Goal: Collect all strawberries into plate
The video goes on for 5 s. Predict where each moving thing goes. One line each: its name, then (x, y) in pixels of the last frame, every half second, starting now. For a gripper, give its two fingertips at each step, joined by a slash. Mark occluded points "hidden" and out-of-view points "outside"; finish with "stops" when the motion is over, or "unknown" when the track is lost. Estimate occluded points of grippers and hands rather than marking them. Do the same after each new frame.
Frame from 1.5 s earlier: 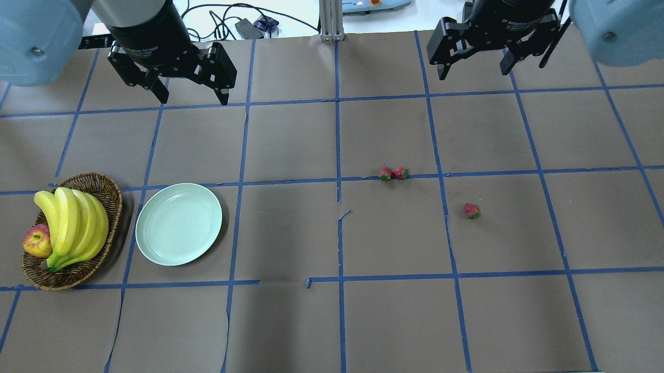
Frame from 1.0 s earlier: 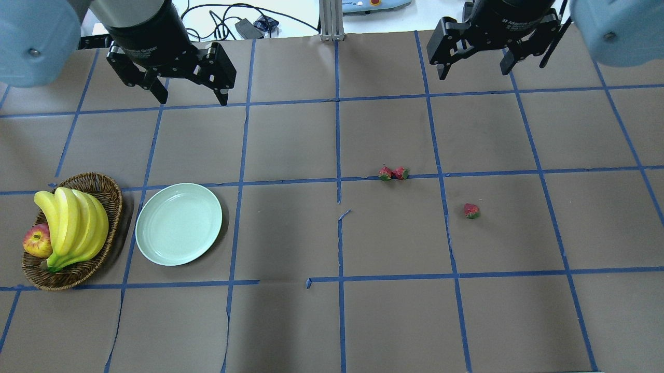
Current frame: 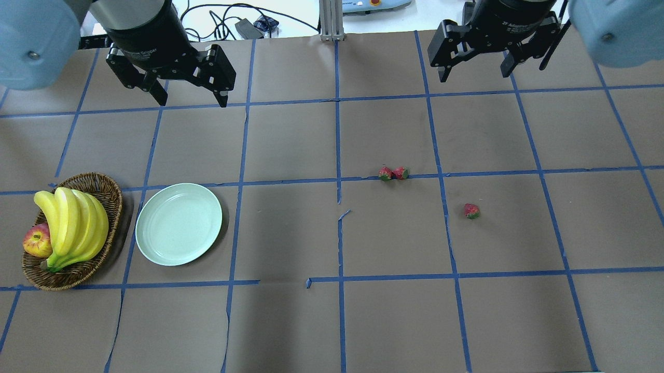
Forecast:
red strawberry: (471, 210) (471, 210) (471, 210) (471, 210) (471, 210) (471, 210) (470, 209) (426, 195) hidden hidden (319, 224)
robot's left gripper: (167, 102)/(223, 103) (167, 105)/(223, 106) (169, 111)/(224, 112) stops
robot's right gripper: (444, 77)/(501, 73) (468, 117)/(519, 116) (462, 181)/(503, 179) (453, 210)/(490, 206) (452, 214)/(486, 210) (454, 215)/(484, 212) (462, 213)/(475, 211) (424, 196)/(438, 195) (342, 215)/(356, 216) (311, 227)/(327, 228) (328, 202)/(366, 205)

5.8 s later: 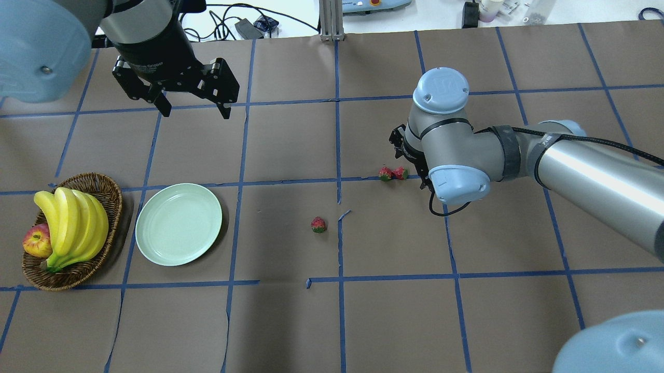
red strawberry: (400, 173) (400, 173) (400, 173) (382, 177) (347, 185) hidden hidden hidden (305, 191) stops
robot's right gripper: (401, 156)/(424, 184) (401, 152)/(414, 183) (396, 158)/(408, 187) (400, 162)/(404, 173) (366, 160)/(374, 170) (299, 211)/(311, 217) (278, 221)/(294, 225) (293, 194)/(331, 200) (365, 147)/(395, 169) (376, 141)/(396, 169) (378, 162)/(398, 188)

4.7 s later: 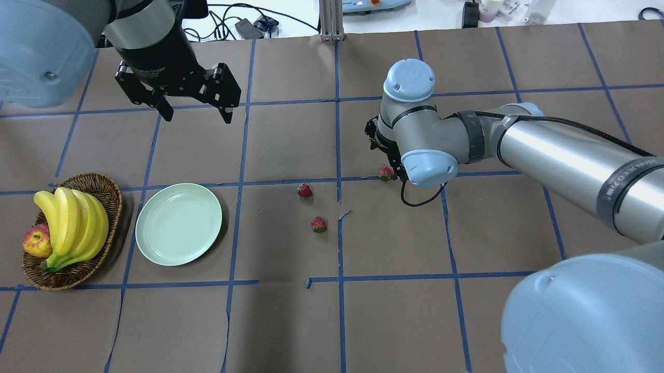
red strawberry: (386, 174) (385, 173) (377, 169) (315, 187) (308, 202) (301, 217) stops
robot's right gripper: (377, 148)/(396, 176) (378, 164)/(398, 188) (376, 164)/(383, 173) (312, 184)/(323, 192) (279, 228)/(292, 233) (279, 218)/(304, 228) (316, 191)/(356, 198) (397, 157)/(444, 158) (425, 124)/(481, 118) (428, 115)/(488, 109) (439, 104)/(496, 98)

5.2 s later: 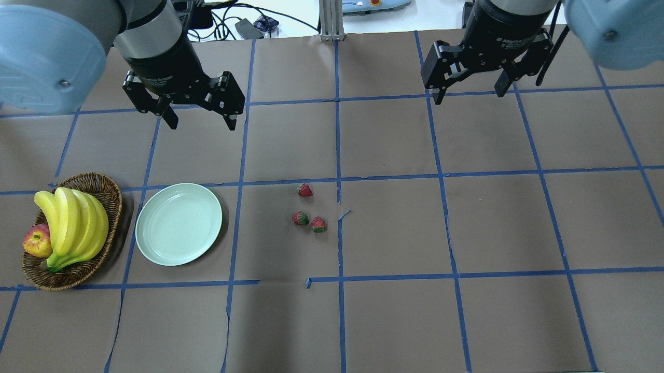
red strawberry: (319, 224) (319, 224) (319, 224) (319, 224) (319, 224) (319, 224) (319, 220) (297, 208) (246, 190) (211, 217) (190, 238)
robot's left gripper: (179, 126)/(232, 126) (181, 128)/(234, 128) (239, 173)/(285, 173) (272, 207)/(311, 203) (296, 221)/(329, 209) (304, 230)/(329, 219) (313, 226)/(325, 221) (301, 208)/(314, 203) (240, 191)/(254, 188) (188, 214)/(202, 213) (180, 222)/(210, 219)

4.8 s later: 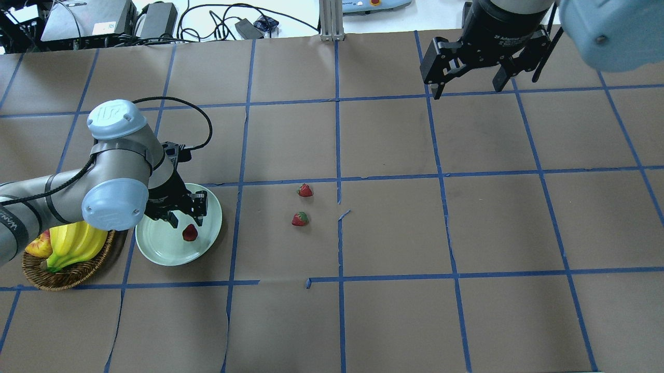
red strawberry: (190, 233) (190, 244) stops
red strawberry: (300, 220) (300, 220) (300, 220) (300, 220) (293, 216) (248, 204) (191, 208) (190, 206) (191, 203) stops
robot's left gripper: (182, 224)/(198, 223) (211, 218)/(247, 214) (274, 222)/(305, 218) (288, 220)/(314, 216) (294, 216)/(308, 214) (241, 205)/(257, 205) (181, 210)/(197, 211) (192, 202)/(230, 200) (267, 191)/(302, 183) (293, 193)/(323, 186) (300, 189)/(313, 187)

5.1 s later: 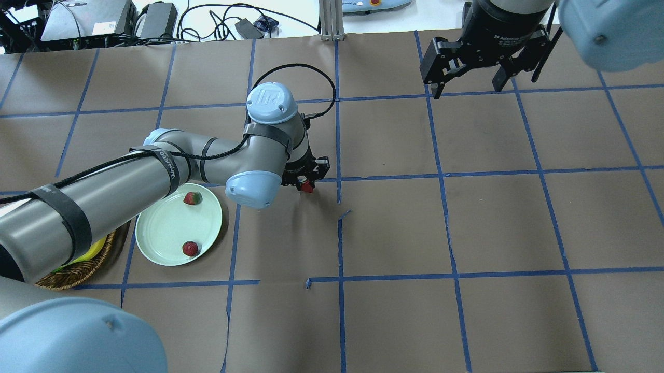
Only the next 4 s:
red strawberry: (307, 187) (269, 189) (204, 215) (206, 221) stops
robot's left gripper: (300, 187)/(312, 185) (264, 187)/(277, 187) (196, 215)/(209, 217) (182, 202)/(215, 205) (217, 144)/(263, 146) (190, 104)/(242, 105) (166, 100)/(219, 102) stops
robot's right gripper: (437, 94)/(493, 87) (437, 93)/(493, 87) (437, 93)/(493, 87) (437, 94)/(494, 87) (437, 96)/(494, 89) (438, 90)/(494, 84) (439, 82)/(496, 75) (447, 80)/(504, 71) (446, 81)/(504, 73)

